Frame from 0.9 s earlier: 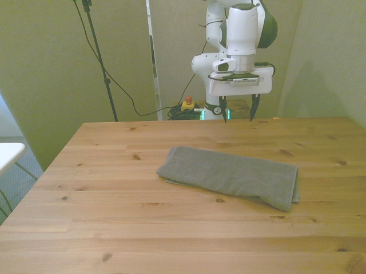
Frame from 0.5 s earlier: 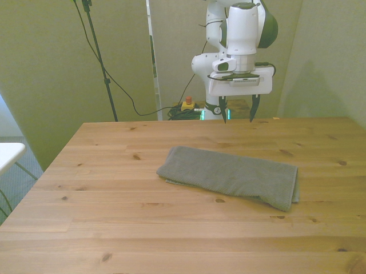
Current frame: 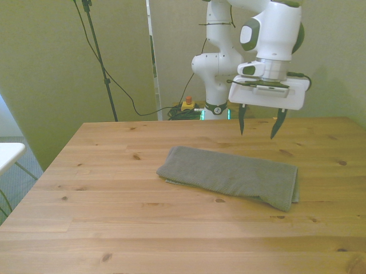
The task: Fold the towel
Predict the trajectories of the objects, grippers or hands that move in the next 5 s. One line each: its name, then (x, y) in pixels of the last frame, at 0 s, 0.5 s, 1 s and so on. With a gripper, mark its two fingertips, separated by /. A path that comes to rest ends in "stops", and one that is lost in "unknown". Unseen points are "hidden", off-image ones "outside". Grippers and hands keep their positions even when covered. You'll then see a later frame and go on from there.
gray towel: (232, 176) (232, 176) (232, 176) (232, 176) (231, 176) (231, 176) (230, 176) (225, 174) (220, 173) (216, 171) (209, 166)
gripper: (244, 134)/(272, 138) (280, 143)/(309, 152) (275, 158)/(299, 171) (278, 164)/(304, 177) (275, 167)/(300, 181) (266, 169)/(290, 183) (257, 167)/(281, 182) (251, 166)/(275, 180) (254, 168)/(271, 178) (260, 170)/(265, 173) (254, 155)/(254, 155)

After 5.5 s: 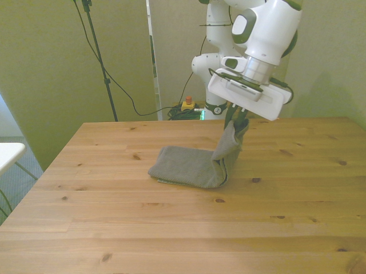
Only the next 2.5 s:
gray towel: (202, 160) (189, 158) (179, 157) (178, 158) stops
gripper: (222, 132)/(222, 132) (192, 129)/(192, 129) (172, 137)/(172, 137) (172, 143)/(172, 143) (164, 139)/(171, 141) (162, 118)/(178, 122)

